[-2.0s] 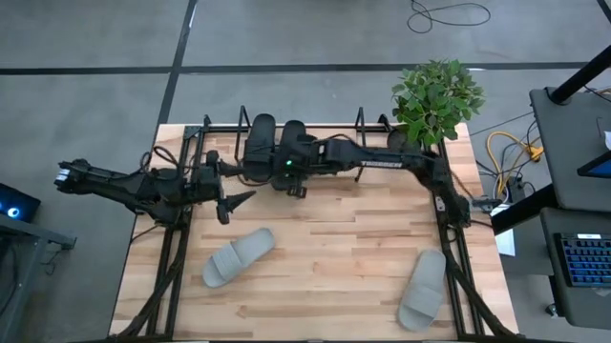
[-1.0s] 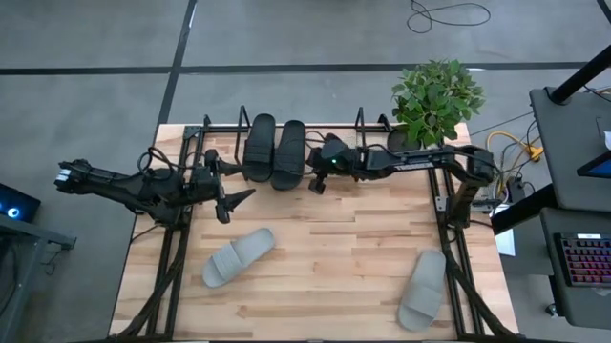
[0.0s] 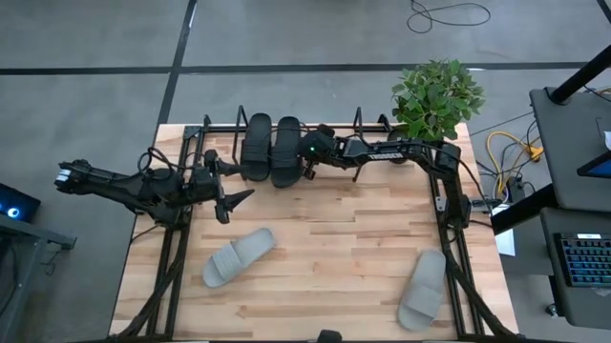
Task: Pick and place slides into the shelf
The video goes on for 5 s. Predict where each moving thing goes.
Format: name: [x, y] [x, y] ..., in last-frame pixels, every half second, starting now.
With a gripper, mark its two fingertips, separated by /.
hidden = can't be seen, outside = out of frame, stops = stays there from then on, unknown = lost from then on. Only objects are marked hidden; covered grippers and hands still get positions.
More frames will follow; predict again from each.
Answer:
robot's left gripper: [249, 168]/[254, 189] [249, 168]/[254, 188] [249, 168]/[254, 188] [249, 168]/[254, 189] [248, 166]/[253, 187] [249, 167]/[254, 188] [254, 168]/[259, 189] [261, 170]/[266, 191] stops
robot's right gripper: [304, 151]/[304, 151] [304, 151]/[304, 151] [302, 156]/[302, 156] [303, 156]/[303, 156] [299, 159]/[300, 157] [303, 215]/[303, 211] [325, 233]/[325, 229] [333, 230]/[333, 226] [360, 246]/[360, 242] [401, 267]/[401, 262] [429, 285]/[431, 272]

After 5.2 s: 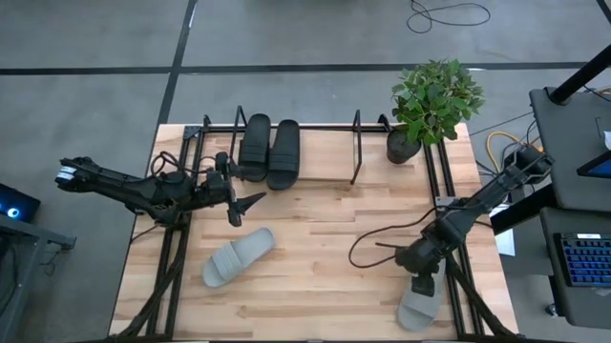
light gray slide sandal: [423, 291] [423, 291] [423, 292] [423, 293] [423, 293] [400, 276] [372, 254] [356, 224] [354, 206] [349, 198] [345, 196]
robot's left gripper: [261, 170]/[266, 191] [261, 170]/[266, 191] [261, 170]/[266, 191] [261, 170]/[266, 191] [261, 170]/[266, 191] [261, 170]/[266, 191] [260, 169]/[265, 191] [260, 169]/[265, 191] [271, 189]/[269, 213] [293, 190]/[293, 215] [306, 193]/[307, 217]
robot's right gripper: [419, 293]/[421, 281] [416, 296]/[418, 285] [416, 295]/[418, 285] [413, 294]/[414, 285] [414, 292]/[414, 290] [390, 285]/[390, 285] [367, 259]/[367, 259] [359, 235]/[359, 235] [354, 219]/[354, 219] [350, 212]/[350, 212] [345, 213]/[345, 213]

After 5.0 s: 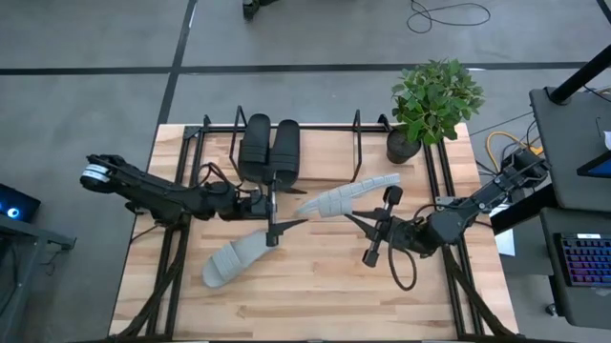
light gray slide sandal: [345, 196] [343, 197] [343, 199] [322, 200] [306, 202] [310, 206] [317, 206] [320, 207] [322, 206] [322, 208] [322, 211]
robot's left gripper: [306, 193]/[307, 217] [307, 200]/[308, 209] [307, 202]/[307, 203] [289, 190]/[289, 191] [272, 189]/[273, 190] [278, 197]/[278, 198] [288, 184]/[287, 185] [290, 187]/[290, 188] [292, 187]/[292, 188] stops
robot's right gripper: [345, 213]/[345, 213] [344, 216]/[344, 216] [343, 219]/[343, 218] [353, 231]/[356, 222] [374, 245]/[380, 234] [374, 247]/[378, 238] [367, 252]/[368, 250] [364, 243]/[363, 243] [359, 239]/[358, 238] [355, 227]/[353, 225] [349, 233]/[348, 232]

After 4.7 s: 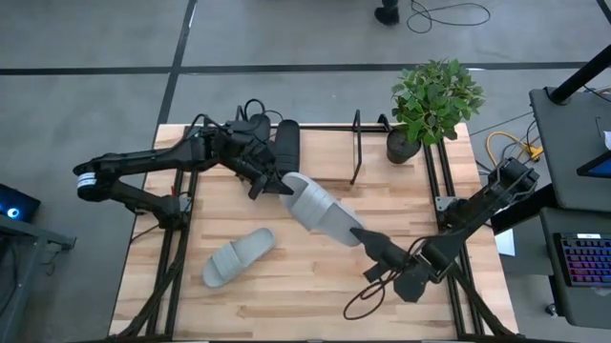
light gray slide sandal: [322, 210] [322, 212] [323, 205] [335, 191] [331, 180] [328, 168] [322, 159] [318, 158] [315, 163] [315, 161] [316, 157]
robot's left gripper: [293, 191]/[293, 191] [294, 191]/[294, 192] [297, 182]/[295, 188] [293, 160]/[291, 172] [268, 148]/[270, 160] [260, 152]/[262, 163] [254, 157]/[256, 168] stops
robot's right gripper: [352, 229]/[351, 227] [347, 233]/[347, 233] [349, 230]/[349, 229] [354, 224]/[355, 222] [349, 224]/[350, 222] [345, 199]/[346, 197] [324, 188]/[325, 187] [316, 185]/[317, 183] [313, 186]/[314, 185] [324, 181]/[325, 179] [315, 177]/[316, 176]

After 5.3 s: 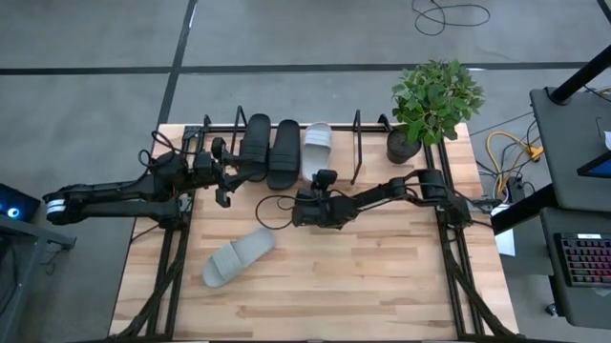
robot's right gripper: [313, 177]/[314, 176] [307, 181]/[308, 179] [303, 192]/[307, 183] [300, 196]/[303, 186] [299, 194]/[303, 183] [321, 161]/[321, 161] [329, 155]/[329, 155] [330, 154]/[330, 154] [326, 148]/[326, 148] [330, 145]/[330, 145] [312, 154]/[312, 154]

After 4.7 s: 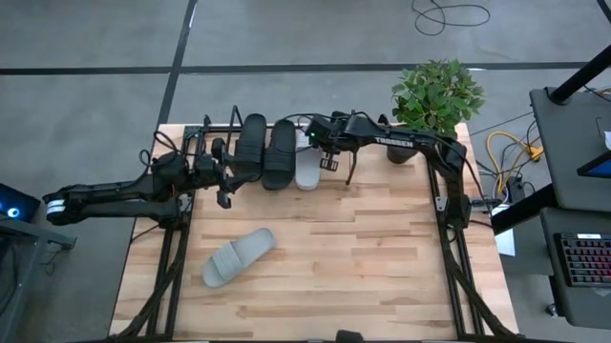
robot's left gripper: [253, 161]/[254, 172] [253, 161]/[254, 172] [253, 161]/[255, 172] [254, 161]/[255, 173] [256, 162]/[257, 173] [257, 191]/[252, 201] [253, 192]/[247, 203] [260, 179]/[260, 192] [263, 201]/[263, 214] [243, 242]/[242, 254] [227, 260]/[225, 271]
robot's right gripper: [330, 144]/[330, 144] [304, 172]/[304, 172] [303, 217]/[303, 217] [322, 290]/[322, 290] [330, 237]/[330, 237] [325, 224]/[325, 224] [324, 220]/[324, 219] [324, 213]/[324, 213] [326, 212]/[326, 212] stops

